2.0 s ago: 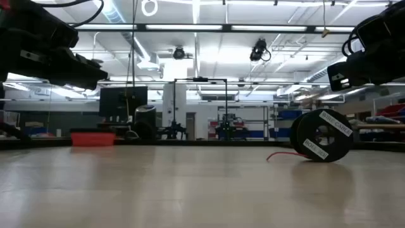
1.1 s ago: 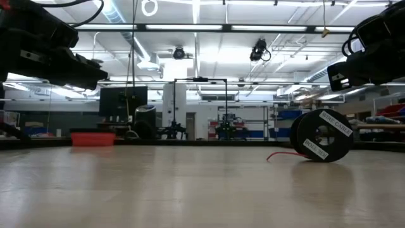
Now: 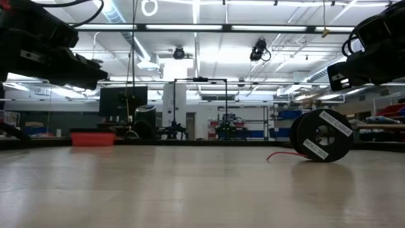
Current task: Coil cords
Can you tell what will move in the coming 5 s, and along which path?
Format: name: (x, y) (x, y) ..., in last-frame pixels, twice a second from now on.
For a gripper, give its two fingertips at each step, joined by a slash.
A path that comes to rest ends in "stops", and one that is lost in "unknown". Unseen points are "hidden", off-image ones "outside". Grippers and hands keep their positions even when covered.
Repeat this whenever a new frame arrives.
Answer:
robot's left gripper: (106, 77)/(105, 77) (106, 77)/(105, 77) (106, 77)/(105, 77) (113, 61)/(113, 61) (113, 62)/(113, 61) (115, 58)/(115, 58) (124, 43)/(124, 43) (161, 54)/(161, 54) (211, 57)/(211, 57) (247, 86)/(247, 86) (273, 91)/(273, 89)
robot's right gripper: (338, 71)/(337, 71) (338, 71)/(337, 71) (338, 71)/(337, 71) (338, 71)/(337, 71) (336, 64)/(336, 65) (313, 65)/(313, 66) (307, 73)/(307, 73) (318, 70)/(318, 71) (327, 71)/(326, 72) (328, 88)/(327, 89) (329, 104)/(329, 104)

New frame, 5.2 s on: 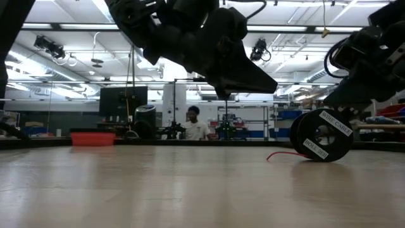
red wire: (288, 153) (288, 153) (288, 153) (288, 153) (287, 153) (285, 153) (284, 152) (290, 152) (296, 152) stops
robot's left gripper: (274, 90)/(275, 87) (290, 73)/(293, 69) (289, 107)/(292, 106) (289, 120)/(292, 120) (286, 127)/(289, 127) (285, 129)/(288, 129) (283, 128)/(286, 129) (289, 125)/(292, 125) (289, 128)/(291, 128) (296, 118)/(299, 116) (300, 119)/(304, 118)
robot's right gripper: (325, 101)/(324, 102) (324, 105)/(323, 105) (342, 112)/(342, 112) (343, 124)/(343, 124) (328, 127)/(328, 127) (326, 128)/(326, 128) (348, 133)/(348, 133) (340, 130)/(340, 130) (336, 129)/(336, 129) (332, 126)/(332, 127) (330, 124)/(330, 124)

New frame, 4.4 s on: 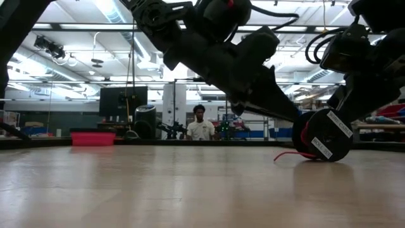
black cable spool: (323, 136) (322, 135) (321, 135) (317, 129) (300, 107) (282, 73) (275, 24) (246, 10) (231, 9) (226, 5) (223, 7)
red wire: (297, 153) (296, 153) (294, 153) (291, 151) (292, 141) hidden hidden hidden (251, 21) (245, 21) (243, 25)
robot's left gripper: (296, 119)/(299, 117) (298, 117)/(301, 116) (298, 125)/(302, 124) (293, 133)/(293, 133) (277, 91)/(277, 91) (265, 75)/(265, 75) (254, 21)/(254, 21) (219, 30)/(219, 30) (214, 9)/(214, 9) (210, 10)/(210, 10) (209, 11)/(209, 11)
robot's right gripper: (333, 127)/(332, 127) (330, 124)/(330, 124) (330, 124)/(330, 124) (330, 123)/(329, 123) (310, 98)/(310, 98) (303, 91)/(303, 91) (304, 103)/(304, 103) (284, 62)/(284, 62) (254, 23)/(254, 24) (254, 23)/(253, 25) (251, 43)/(251, 43)

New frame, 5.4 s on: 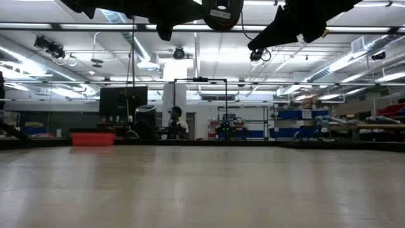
black cable spool: (222, 10) (222, 9) (222, 10) (221, 24) (219, 25) (224, 18) (201, 65) (204, 50) (217, 26) (196, 71) (172, 79)
red wire: (242, 27) (242, 23) (242, 21) (218, 10) (205, 6) (228, 51) (218, 30) (213, 35) (253, 68) (258, 62) (246, 41)
robot's left gripper: (209, 14)/(209, 14) (209, 13)/(209, 13) (209, 14)/(209, 14) (207, 27)/(207, 27) (206, 29)/(206, 29) (209, 27)/(209, 27) (189, 63)/(189, 63) (196, 44)/(196, 44) (207, 25)/(207, 25) (181, 74)/(181, 74) (164, 72)/(164, 72)
robot's right gripper: (249, 47)/(250, 46) (244, 39)/(245, 38) (242, 33)/(242, 33) (245, 2)/(245, 2) outside (259, 79)/(259, 79) (257, 8)/(257, 8) (232, 37)/(232, 37) (272, 109)/(272, 109) (308, 62)/(308, 62) outside

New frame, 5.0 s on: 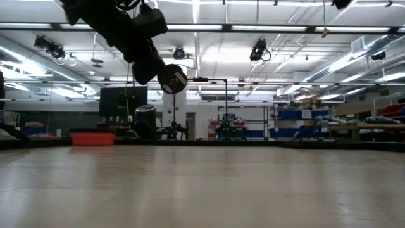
black cable spool: (172, 79) (194, 52) (215, 24) (203, 61) (181, 78) (171, 73) (172, 84) (158, 95) (142, 102) (161, 83) (190, 46)
red wire: (246, 41) (247, 67) (248, 93) (276, 99) (263, 110) (250, 81) (242, 63) (233, 62) (221, 48) (206, 36) (210, 17)
robot's left gripper: (164, 72)/(164, 72) (179, 53)/(179, 53) (208, 12)/(208, 12) (192, 60)/(192, 60) (171, 71)/(171, 71) (164, 62)/(164, 62) (170, 77)/(170, 77) (144, 89)/(144, 89) (136, 93)/(136, 93) (154, 77)/(154, 77) (182, 40)/(182, 40)
robot's right gripper: outside outside (326, 62)/(326, 62) (370, 92)/(370, 92) (356, 76)/(356, 76) (329, 16)/(329, 16) outside outside outside outside outside

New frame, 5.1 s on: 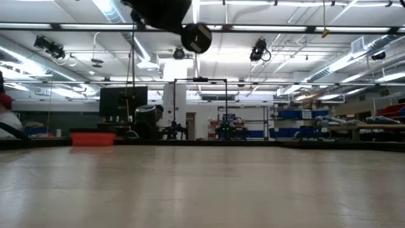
red wire: (212, 13) (223, 52) (234, 91) (244, 115) (251, 116) (256, 117) stops
robot's left gripper: (188, 33)/(188, 33) outside outside outside outside outside stops
robot's right gripper: outside outside (312, 9)/(309, 15) (255, 16)/(257, 18) (240, 24)/(242, 25) (242, 42)/(244, 41) (259, 52)/(260, 52) (250, 57)/(252, 56) (260, 61)/(262, 60) (248, 51)/(250, 52) (254, 54)/(255, 54)

